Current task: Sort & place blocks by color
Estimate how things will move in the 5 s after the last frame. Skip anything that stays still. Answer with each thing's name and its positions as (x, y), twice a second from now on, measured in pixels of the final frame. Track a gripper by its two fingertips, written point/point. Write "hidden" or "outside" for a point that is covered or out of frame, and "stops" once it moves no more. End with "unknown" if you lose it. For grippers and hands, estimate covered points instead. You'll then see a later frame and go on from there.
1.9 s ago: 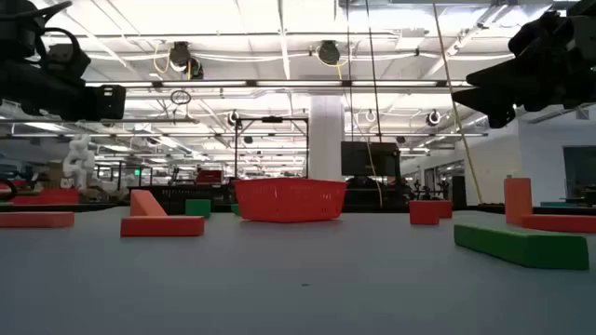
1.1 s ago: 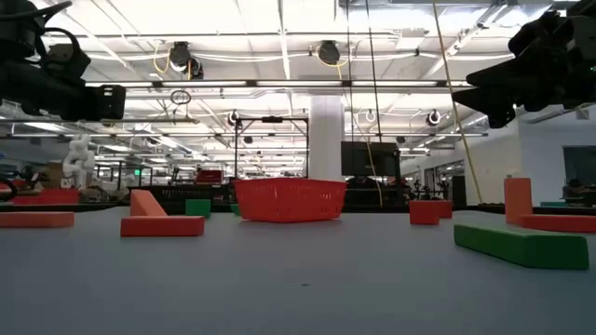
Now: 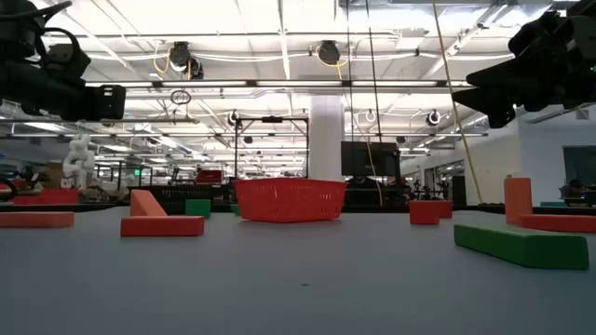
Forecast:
robot's left gripper: (114, 112)/(117, 112) (114, 112)/(117, 112) (124, 111)/(127, 110) (158, 74)/(157, 71) (156, 69)/(155, 66) (168, 98)/(167, 95) (192, 114)/(188, 102) (196, 154)/(186, 153) (234, 124)/(233, 121) (231, 125)/(233, 124) (252, 95)/(260, 87)
robot's right gripper: (471, 95)/(458, 110) (471, 95)/(458, 110) (471, 95)/(458, 110) (471, 96)/(458, 110) (473, 94)/(460, 109) (472, 93)/(459, 108) (466, 48)/(454, 67) (466, 44)/(454, 64) (466, 44)/(454, 64) (464, 42)/(453, 61) (432, 6)/(434, 19)

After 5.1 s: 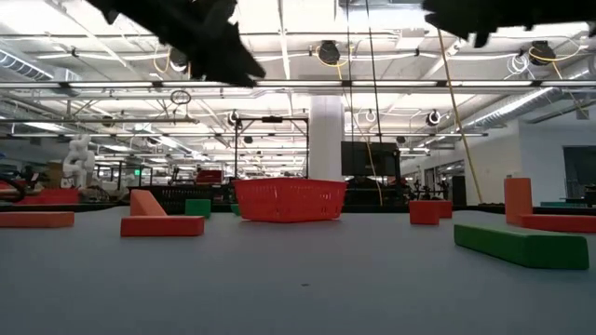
orange triangular block: (147, 207) (147, 207) (147, 207) (147, 207) (147, 207) (147, 207) (147, 207) (147, 207) (148, 206) (151, 204) (183, 168)
robot's left gripper: (257, 83)/(267, 73) (246, 96)/(253, 91) (254, 83)/(265, 76) (256, 77)/(268, 69) (249, 90)/(256, 86) (194, 134)/(191, 131) (169, 158)/(149, 162) (161, 197)/(136, 201) (160, 219)/(132, 227) (154, 221)/(142, 224) (183, 169)/(177, 173)
robot's right gripper: (413, 11)/(416, 23) (372, 106)/(378, 107) (342, 65)/(349, 67) (335, 63)/(341, 68) (337, 67)/(342, 72) (337, 67)/(342, 72) (336, 65)/(341, 70) (336, 68)/(342, 72) stops

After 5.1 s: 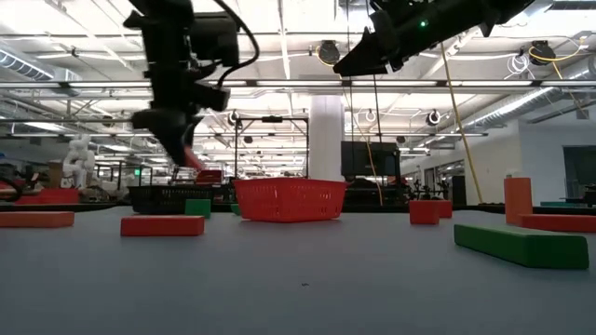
orange triangular block: (190, 160) (181, 149) (165, 157) hidden hidden hidden hidden hidden hidden hidden hidden
robot's left gripper: (190, 161)/(185, 166) (165, 153)/(170, 157) (163, 162)/(169, 164) (166, 159)/(180, 166) (199, 159)/(210, 159) (198, 190)/(200, 196) (206, 187)/(196, 196) (208, 191)/(193, 197) (200, 213)/(188, 221) (204, 211)/(192, 220) (206, 211)/(194, 219)

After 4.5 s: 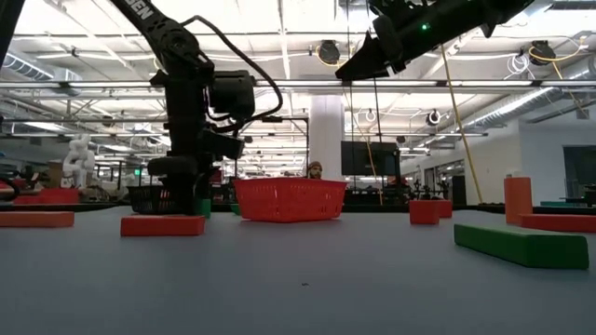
green cube block: (197, 208) (198, 206) (199, 203) (211, 179) (246, 152) hidden hidden hidden hidden hidden hidden
robot's left gripper: (204, 211)/(192, 220) (206, 211)/(194, 219) (194, 212)/(188, 215) (214, 182)/(211, 188) (257, 147)/(258, 151) (278, 144)/(280, 145) (275, 145)/(281, 148) (228, 155)/(225, 150) (225, 139)/(218, 133) (214, 159)/(209, 157) (182, 195)/(170, 193)

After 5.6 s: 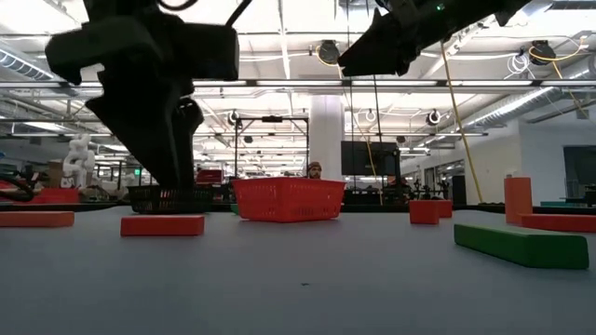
long red block: (162, 226) (162, 226) (151, 186) (140, 146) (49, 107) hidden hidden hidden hidden hidden hidden
robot's left gripper: (189, 193)/(173, 191) (174, 233)/(160, 238) (192, 207)/(185, 207) (147, 153)/(136, 151) (57, 116)/(41, 109) outside outside outside (42, 106)/(5, 96) (179, 125)/(176, 131) (263, 123)/(265, 123)
robot's right gripper: (341, 63)/(346, 72) (341, 63)/(346, 72) (341, 63)/(346, 72) (344, 68)/(348, 77) (333, 46)/(339, 56) (326, 12)/(332, 24) (325, 8)/(332, 22) (314, 26)/(320, 41) (309, 33)/(314, 49) outside/(327, 16) (353, 13)/(350, 29)

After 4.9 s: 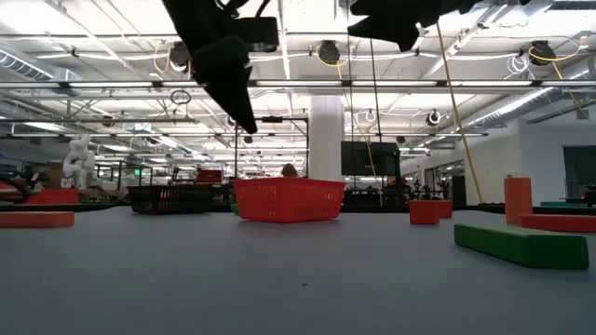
robot's left gripper: (255, 132)/(256, 132) (285, 68)/(287, 61) (273, 7)/outside (298, 49)/(297, 38) (290, 63)/(293, 54) (290, 64)/(293, 55) (288, 71)/(290, 63) (291, 64)/(296, 53) (290, 67)/(295, 56) stops
robot's right gripper: (354, 10)/(351, 30) (354, 53)/(352, 55) (345, 55)/(350, 54) (361, 86)/(370, 82) (368, 98)/(380, 96) (399, 109)/(411, 109) (442, 117)/(452, 123) (447, 132)/(456, 136) (479, 167)/(485, 170) (518, 179)/(524, 180) (517, 179)/(524, 179)

